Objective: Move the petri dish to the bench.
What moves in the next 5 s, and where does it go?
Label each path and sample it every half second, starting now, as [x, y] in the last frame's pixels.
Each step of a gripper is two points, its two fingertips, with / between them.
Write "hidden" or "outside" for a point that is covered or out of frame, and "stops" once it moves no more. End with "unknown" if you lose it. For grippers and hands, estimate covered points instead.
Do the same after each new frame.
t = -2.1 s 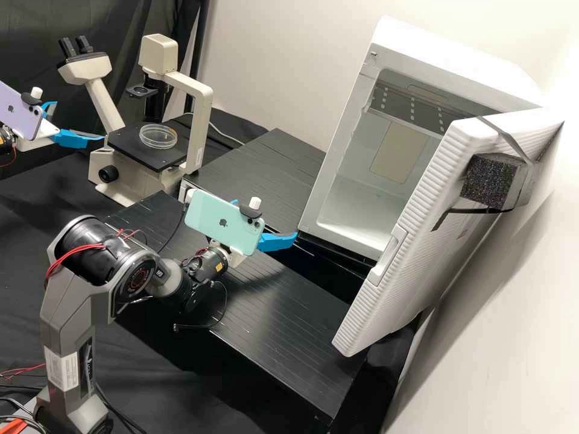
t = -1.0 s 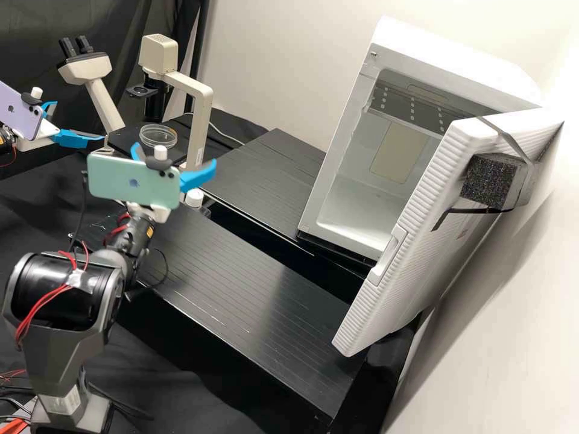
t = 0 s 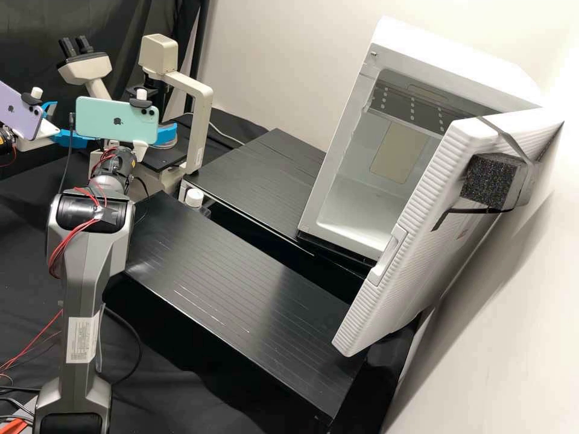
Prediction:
clear petri dish: [158, 137] [158, 137] [158, 137] [158, 137] [158, 137] [158, 137] [158, 137] [157, 136] [157, 136] [160, 128] [163, 121]
robot's right gripper: [181, 130]/[93, 113] [181, 139]/[100, 118] [183, 145]/[104, 124] [181, 143]/[104, 126] [182, 150]/[108, 129] [171, 148]/[130, 137] [172, 150]/[132, 139] [173, 150]/[132, 139] [173, 151]/[133, 139] [173, 147]/[131, 135] [181, 135]/[135, 121]

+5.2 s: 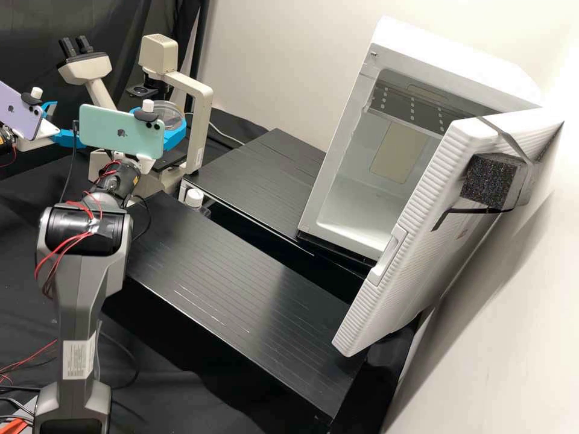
clear petri dish: [165, 118] [168, 140] [174, 159] [183, 186] [197, 218] [210, 247] [216, 256] [219, 260] [223, 265] stops
robot's right gripper: [184, 124]/[135, 111] [185, 151]/[132, 137] [191, 167]/[137, 151] [200, 191]/[147, 175] [214, 233]/[166, 212] [228, 256]/[182, 233] [227, 272]/[184, 250] [236, 280]/[194, 256] [248, 298]/[175, 252] [244, 298]/[171, 247] [240, 272]/[156, 228]

